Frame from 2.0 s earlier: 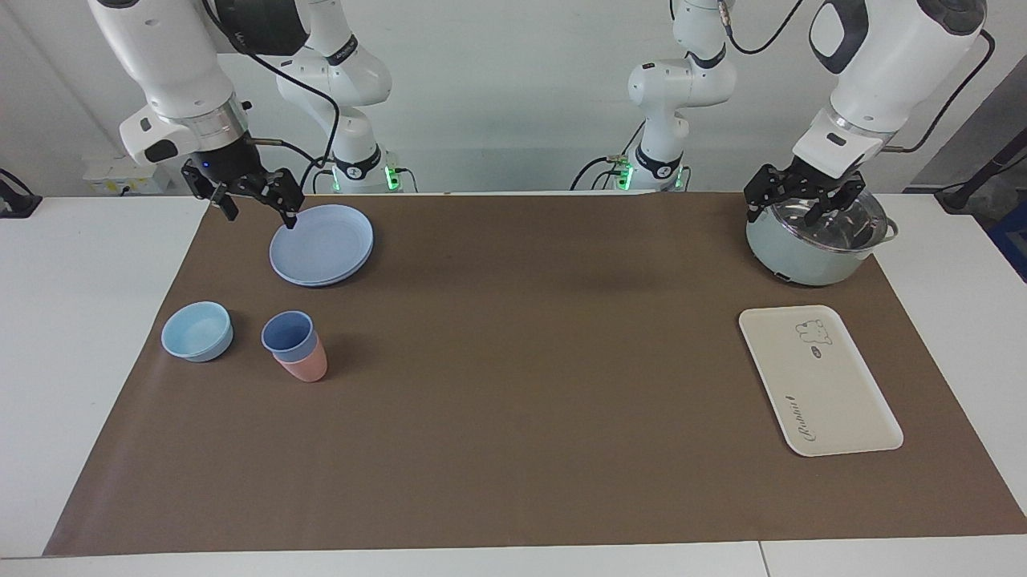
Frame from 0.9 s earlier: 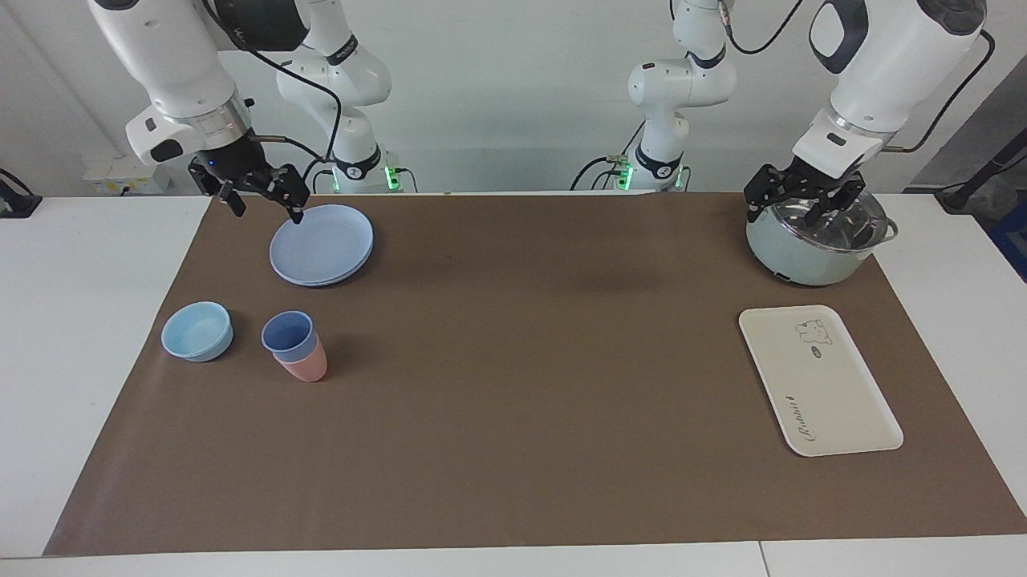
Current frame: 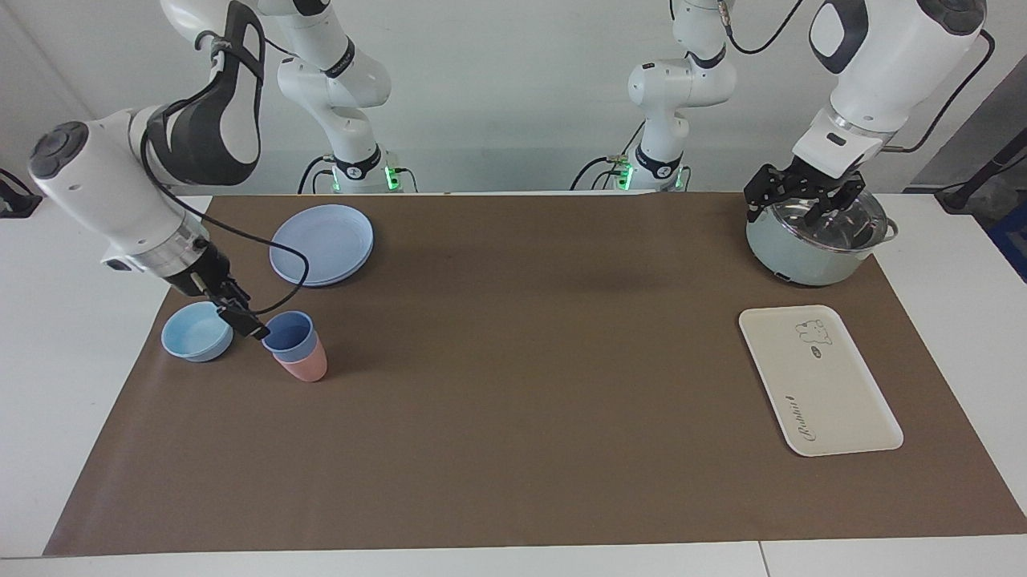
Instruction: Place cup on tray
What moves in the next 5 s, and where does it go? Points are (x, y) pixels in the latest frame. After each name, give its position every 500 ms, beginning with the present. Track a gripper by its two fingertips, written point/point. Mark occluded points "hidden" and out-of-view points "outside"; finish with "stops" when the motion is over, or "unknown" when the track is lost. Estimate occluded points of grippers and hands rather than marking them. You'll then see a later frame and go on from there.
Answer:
blue cup: (294, 341) (294, 341) (294, 341) (299, 340) (306, 339) (327, 327) (375, 284) (434, 240) (477, 209) (496, 203) (500, 205)
pink cup: (298, 354) (298, 354) (298, 354) (305, 353) (311, 350) (330, 340) (376, 300) (433, 257) (473, 230) (490, 227) (493, 229)
robot's left gripper: (754, 217)/(808, 221) (754, 217)/(808, 221) (754, 217)/(808, 221) (754, 217)/(808, 221) (754, 217)/(808, 221) (754, 217)/(808, 221) (754, 217)/(808, 221) (754, 217)/(807, 221) (684, 217)/(728, 215) (591, 207)/(629, 201) (524, 193)/(559, 194)
robot's right gripper: (246, 303)/(265, 334) (240, 338)/(248, 375) (266, 361)/(270, 399) (295, 355)/(298, 393) (312, 346)/(313, 384) (340, 334)/(344, 363) (380, 292)/(388, 321) (427, 248)/(435, 281) (474, 218)/(479, 252) (492, 218)/(496, 251) (490, 220)/(494, 253)

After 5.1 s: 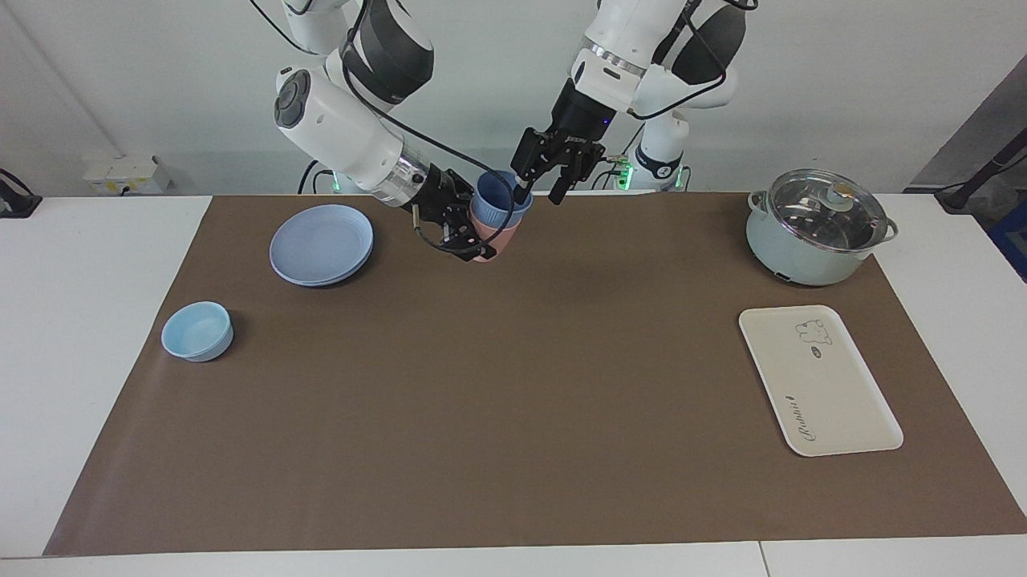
blue cup: (499, 205) (503, 204) (534, 202) (639, 240) (744, 287) (810, 328) (824, 340) (818, 342) stops
pink cup: (493, 229) (492, 229) (486, 232) (450, 248) (372, 273) (336, 309) (327, 326) (323, 333) (319, 340) (319, 342) (313, 348)
robot's left gripper: (519, 200)/(553, 200) (521, 210)/(527, 210) (559, 197)/(561, 196) (662, 234)/(664, 234) (769, 282)/(771, 281) (851, 331)/(854, 331) (840, 339)/(843, 338) (830, 341)/(855, 337) (819, 312)/(871, 312) (766, 260)/(824, 266) (741, 243)/(798, 245)
robot's right gripper: (488, 220)/(493, 254) (488, 221)/(492, 254) (485, 227)/(488, 260) (450, 242)/(448, 276) (379, 267)/(372, 302) (344, 307)/(336, 339) (340, 329)/(332, 360) (334, 335)/(325, 365) (335, 335)/(327, 364) (334, 337)/(325, 366) (308, 337)/(299, 371)

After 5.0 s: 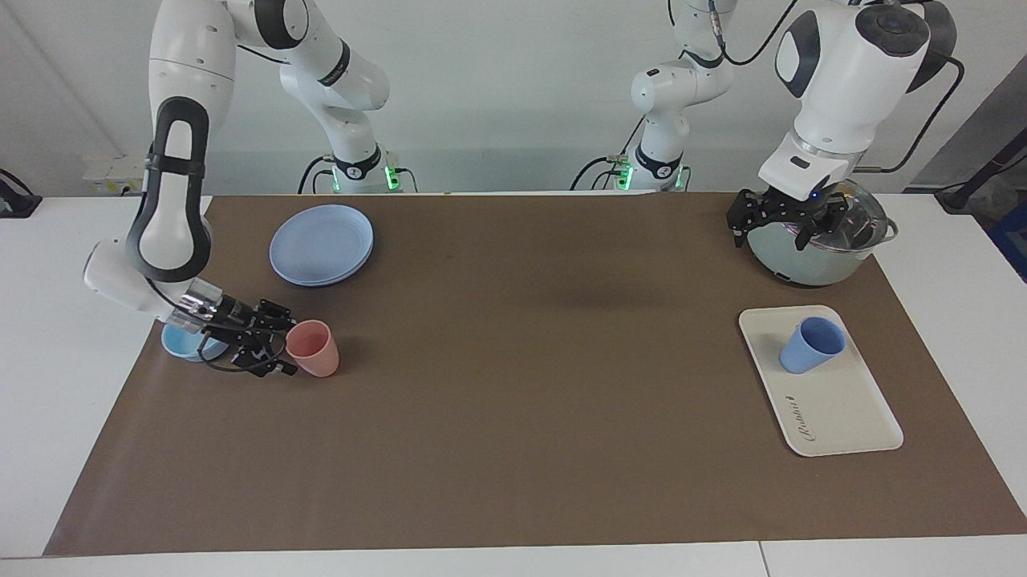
robot's left gripper: (741, 243)/(798, 245) (742, 242)/(798, 244) (745, 227)/(800, 229) (754, 206)/(810, 209) (766, 207)/(821, 208) stops
robot's right gripper: (307, 337)/(297, 371) (254, 314)/(264, 338) (272, 264)/(313, 271) (273, 229)/(328, 231) (250, 224)/(308, 229) (250, 223)/(308, 227) (237, 225)/(297, 230) (237, 207)/(295, 213) stops

